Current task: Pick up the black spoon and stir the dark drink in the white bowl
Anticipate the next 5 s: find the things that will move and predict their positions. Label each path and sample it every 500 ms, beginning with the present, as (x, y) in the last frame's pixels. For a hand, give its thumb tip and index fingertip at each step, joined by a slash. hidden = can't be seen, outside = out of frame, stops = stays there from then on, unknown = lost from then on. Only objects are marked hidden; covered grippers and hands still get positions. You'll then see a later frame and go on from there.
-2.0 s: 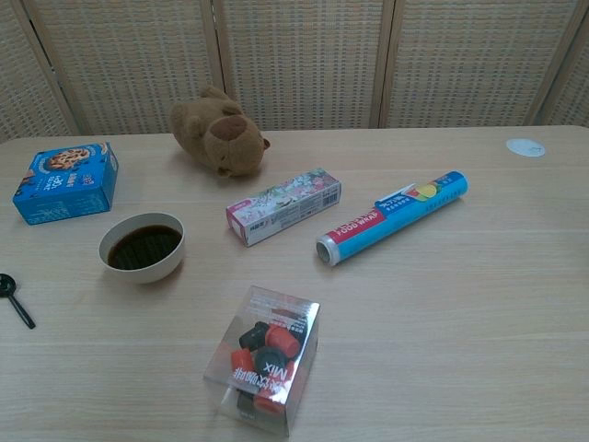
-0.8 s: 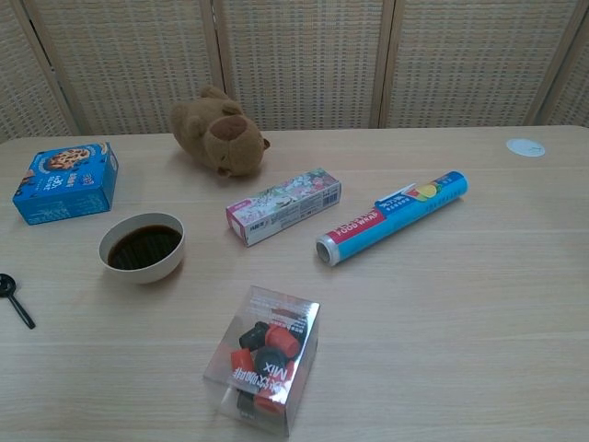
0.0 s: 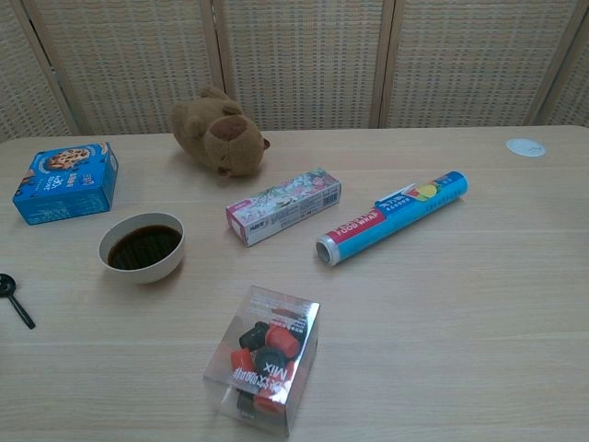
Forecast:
black spoon: (12, 297) (12, 297) (24, 297) (49, 297) (65, 300) (66, 302) (66, 302) (64, 300) (60, 296) (62, 288) (63, 286)
five-fingered robot hand: outside outside (0, 300)/(13, 276) (11, 293)/(52, 269) (27, 291)/(80, 264) (18, 305)/(77, 275) (6, 334)/(71, 304) (3, 342)/(63, 313) (1, 335)/(47, 309) (0, 306)/(43, 281) (0, 282)/(38, 257)

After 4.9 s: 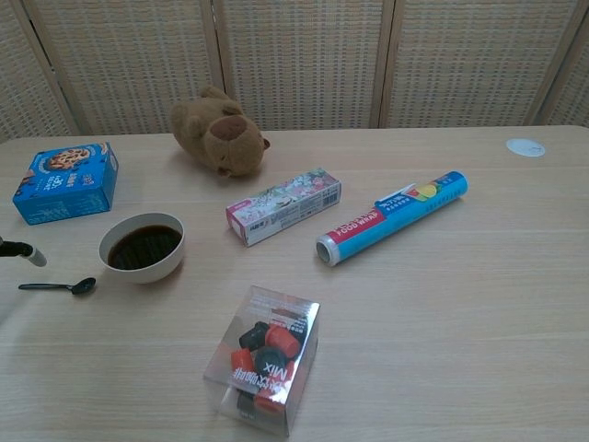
black spoon: (63, 286) (63, 286) (63, 286) (63, 286) (63, 286) (63, 286) (63, 286) (63, 285) (59, 279) (51, 260) (60, 216)
five-fingered robot hand: (0, 289)/(43, 264) (0, 253)/(16, 229) (14, 261)/(24, 249) (26, 277)/(34, 264) (35, 287)/(41, 275) (39, 290)/(44, 280) (40, 290)/(44, 282) (40, 290)/(42, 283) (35, 282)/(36, 276) (27, 258)/(27, 252) (35, 212)/(32, 206)

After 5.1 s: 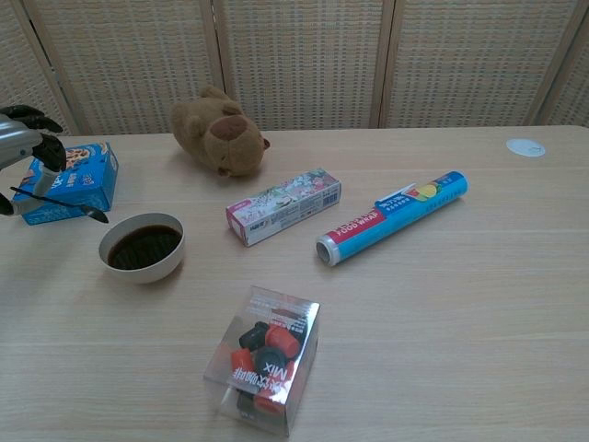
black spoon: (66, 204) (93, 201) (115, 217) (144, 222) (158, 219) (127, 229) (150, 227) (133, 227) (144, 230) (142, 227) (129, 230)
five-fingered robot hand: (42, 201)/(38, 195) (70, 191)/(70, 184) (97, 197)/(97, 192) (131, 208)/(132, 202) (143, 202)/(144, 196) (109, 211)/(110, 204) (138, 212)/(141, 205) (117, 211)/(119, 204) (133, 218)/(135, 211) (127, 213)/(129, 206) (114, 218)/(116, 211)

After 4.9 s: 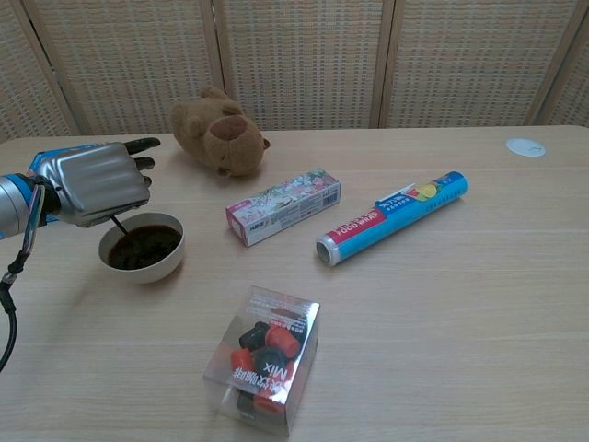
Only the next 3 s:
black spoon: (124, 231) (147, 227) (138, 227) (133, 223) (164, 230) (165, 236) (165, 236)
five-fingered robot hand: (109, 217)/(110, 211) (134, 218)/(136, 212) (120, 214)/(123, 207) (107, 208)/(127, 194) (93, 205)/(164, 164) (74, 194)/(140, 137) (0, 163)/(23, 103)

